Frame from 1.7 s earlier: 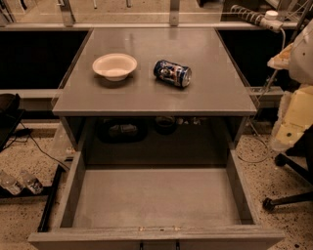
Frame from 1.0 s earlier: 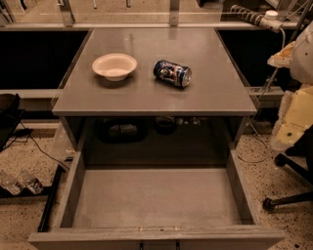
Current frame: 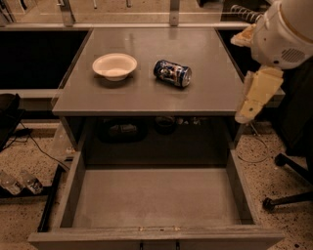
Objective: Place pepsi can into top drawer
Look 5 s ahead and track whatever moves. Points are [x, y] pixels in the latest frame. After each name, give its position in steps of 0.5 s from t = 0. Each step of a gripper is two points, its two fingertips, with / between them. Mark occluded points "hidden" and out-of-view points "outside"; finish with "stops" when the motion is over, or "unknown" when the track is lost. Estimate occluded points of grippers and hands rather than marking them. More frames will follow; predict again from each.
robot gripper: [240, 120]/[232, 41] [224, 104]/[219, 34] [212, 95]/[212, 29] [200, 88]/[206, 29] [192, 87]/[201, 34] [186, 89]/[197, 41] [180, 91]/[193, 48] [174, 90]/[188, 49] [173, 88]/[185, 55] [173, 82]/[180, 61] [173, 80]/[178, 62]

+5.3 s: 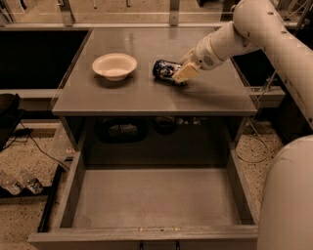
blue pepsi can: [171, 72] [170, 72] [176, 72] [185, 78] [194, 100] [198, 131] [195, 169] [193, 169] [189, 169] [188, 165] [188, 165]
robot gripper: [174, 79]/[179, 62] [174, 78]/[178, 61] [179, 79]/[184, 60] [190, 85]/[194, 63] [199, 111]/[204, 86] [202, 144]/[207, 117] [198, 181]/[203, 155] [195, 180]/[200, 156] [191, 178]/[196, 157] [190, 173]/[196, 154] [190, 172]/[197, 154]

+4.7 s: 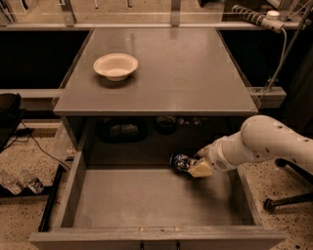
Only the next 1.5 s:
robot gripper: [190, 172]/[197, 154] [190, 172]/[197, 154] [189, 173]/[195, 155] [187, 182]/[200, 149]

